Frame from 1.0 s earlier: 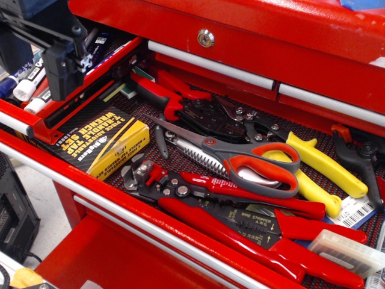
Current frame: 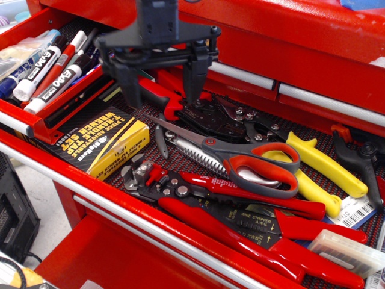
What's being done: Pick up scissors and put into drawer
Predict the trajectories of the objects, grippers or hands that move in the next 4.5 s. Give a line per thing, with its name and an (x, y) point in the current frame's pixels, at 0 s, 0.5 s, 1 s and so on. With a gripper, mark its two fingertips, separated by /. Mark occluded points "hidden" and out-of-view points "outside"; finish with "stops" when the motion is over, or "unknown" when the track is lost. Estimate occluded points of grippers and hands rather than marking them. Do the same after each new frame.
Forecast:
gray and orange scissors: (237, 157) (237, 157) (237, 157) (236, 158) (235, 160) (228, 163) (211, 164) (140, 122) (64, 87) (46, 65)
black robot gripper: (137, 109)/(192, 102) (182, 131)/(224, 110) (199, 150)/(239, 125) (201, 164)/(237, 139) (201, 172)/(233, 146) (202, 162)/(220, 148) (182, 158)/(203, 146) (117, 112)/(144, 106) (47, 73)/(75, 70) (32, 60)/(59, 57)

